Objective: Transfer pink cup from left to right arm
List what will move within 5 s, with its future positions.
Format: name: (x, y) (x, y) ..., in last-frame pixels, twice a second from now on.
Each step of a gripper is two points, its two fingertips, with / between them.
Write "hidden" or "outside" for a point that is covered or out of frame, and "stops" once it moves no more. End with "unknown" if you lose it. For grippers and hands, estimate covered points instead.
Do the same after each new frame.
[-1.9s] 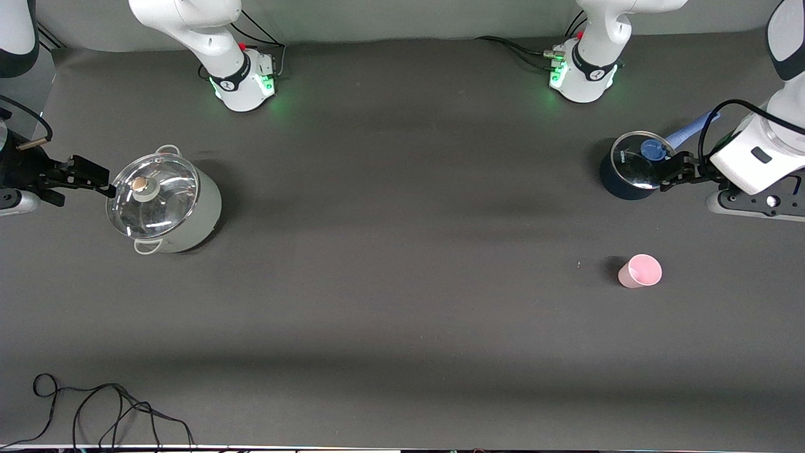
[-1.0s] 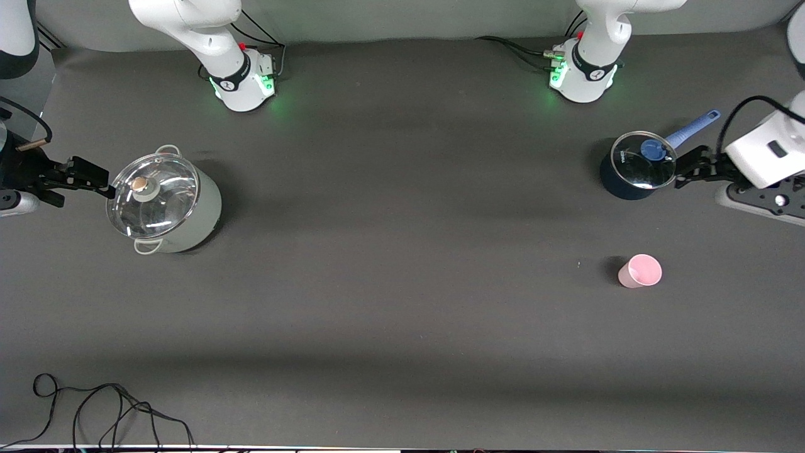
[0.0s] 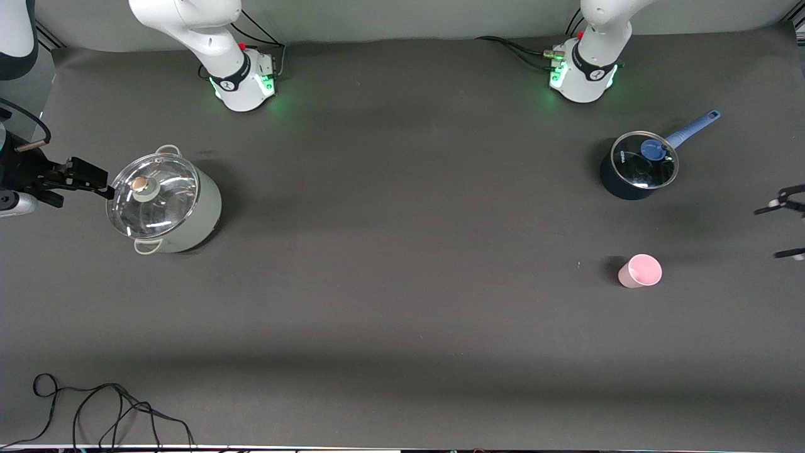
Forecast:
pink cup: (640, 271) (640, 271) (640, 271) (640, 271) (640, 271) (634, 273) (620, 276) (569, 288) (501, 303) (442, 312) (377, 302)
robot's left gripper: (753, 217)/(771, 256) (692, 236)/(699, 271) (671, 245)/(680, 279) (652, 252)/(661, 285) (638, 255)/(647, 288) (625, 262)/(630, 287) (613, 265)/(618, 290) (562, 276)/(565, 303) (490, 292)/(494, 321) (429, 306)/(437, 338) (360, 293)/(373, 326)
robot's right gripper: (64, 203)/(111, 195) (65, 203)/(111, 196) (65, 203)/(112, 196) (65, 203)/(112, 196) (65, 201)/(111, 197) (68, 179)/(103, 196) (70, 163)/(97, 190) (78, 163)/(106, 189) (81, 164)/(109, 190) (94, 166)/(124, 191) (116, 170)/(150, 192)

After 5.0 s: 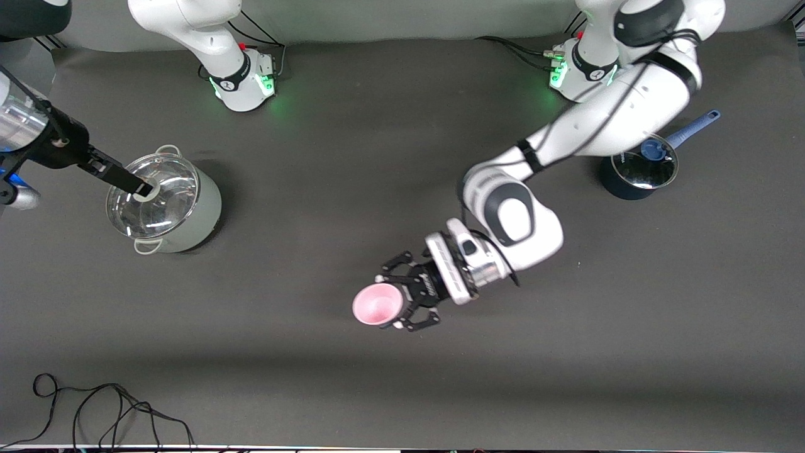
pink cup: (380, 303) (334, 275) (306, 255) (299, 250) (299, 250) (299, 250) (298, 250) (297, 250) (297, 261) (222, 292) (146, 303)
robot's left gripper: (364, 294)/(377, 327) (313, 268)/(330, 300) (285, 241)/(301, 272) (286, 243)/(303, 275) (285, 243)/(302, 274) (285, 243)/(302, 274) (285, 242)/(302, 273) (284, 242)/(301, 273) (289, 242)/(314, 285) (334, 275)/(358, 320) (393, 279)/(406, 324)
robot's right gripper: (115, 169)/(148, 192) (131, 176)/(167, 197) (192, 192)/(228, 216) (236, 194)/(273, 220) (256, 208)/(291, 234) (266, 224)/(300, 249) (282, 238)/(290, 244) (283, 239)/(288, 243) (285, 240)/(290, 245) (204, 282)/(205, 284) (109, 305)/(110, 307)

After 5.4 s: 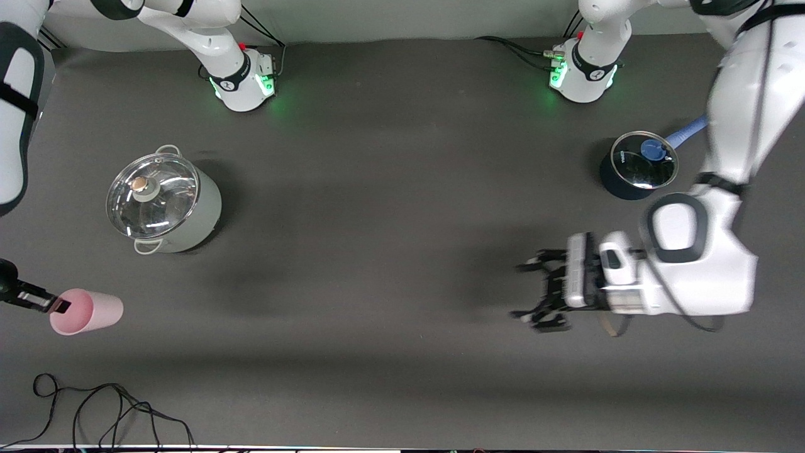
pink cup: (85, 311) (117, 312) (149, 313) (155, 316) stops
robot's left gripper: (513, 270)/(508, 313) (592, 221)/(589, 267) (620, 195)/(645, 237) (619, 202)/(668, 217) (619, 194)/(669, 206) (625, 194)/(676, 203) (619, 191)/(671, 195) (649, 191)/(701, 191) (672, 190)/(726, 192) (667, 190)/(721, 193) (673, 190)/(728, 195)
robot's right gripper: (64, 307)/(66, 307) (103, 311)/(105, 311) (131, 317)/(133, 316) (142, 323)/(147, 322) (126, 324)/(158, 319) (92, 305)/(131, 299) (34, 242)/(77, 233) (24, 209)/(69, 199) (60, 206)/(102, 200) (82, 205)/(124, 204) (68, 197)/(113, 194)

